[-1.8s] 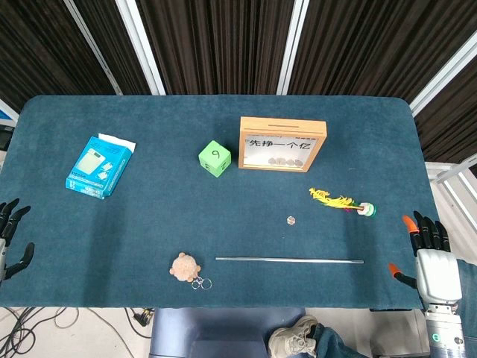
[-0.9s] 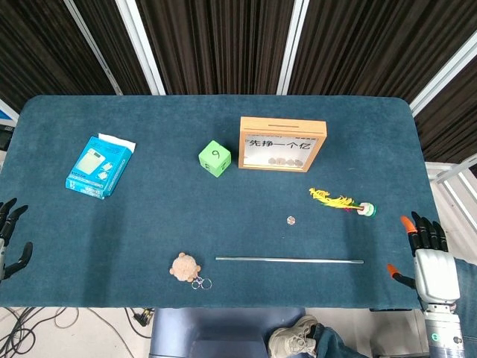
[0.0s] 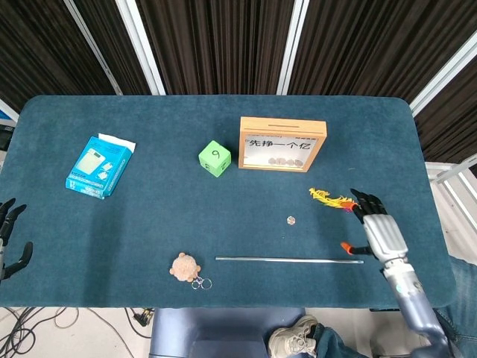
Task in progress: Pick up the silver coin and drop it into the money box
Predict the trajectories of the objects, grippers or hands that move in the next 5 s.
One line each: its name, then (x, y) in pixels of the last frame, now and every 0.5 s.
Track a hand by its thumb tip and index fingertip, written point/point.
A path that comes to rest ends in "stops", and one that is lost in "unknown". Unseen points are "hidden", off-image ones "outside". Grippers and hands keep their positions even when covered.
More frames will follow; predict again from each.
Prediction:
right robot hand: (342, 243)/(341, 204) (325, 233)/(324, 206) (309, 228)/(307, 210) (296, 230)/(294, 213) (294, 230)/(291, 215) (293, 229)/(290, 216) (293, 229)/(290, 217) (293, 230)/(289, 219) (292, 230)/(288, 219) (291, 227)/(289, 219) (291, 220)/(291, 217)

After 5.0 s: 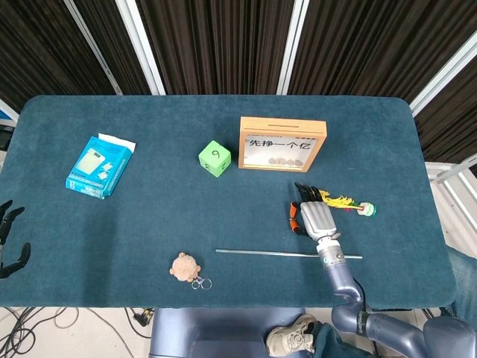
silver coin: (291, 219) (292, 220) (292, 214) (314, 201) (342, 152) (320, 128) (301, 113) (290, 114) (286, 120) stops
right robot hand: (291, 220)/(291, 217) (292, 221)/(293, 218) (292, 216)/(293, 213) (315, 203)/(315, 199) (343, 154)/(344, 151) (321, 130)/(321, 126) (302, 114)/(302, 110) (291, 114)/(292, 111) (287, 120)/(288, 117) stops

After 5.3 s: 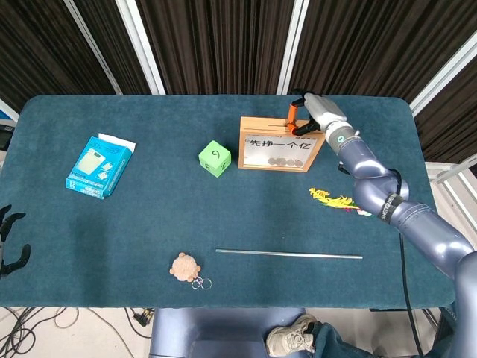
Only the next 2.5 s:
silver coin: (288, 125) (287, 126) (287, 128) (273, 160) stops
right robot hand: (289, 125)/(290, 122) (288, 126)/(289, 123) (289, 128)/(289, 125) (291, 125)/(289, 120) (302, 118)/(299, 106) (335, 128)/(332, 102)

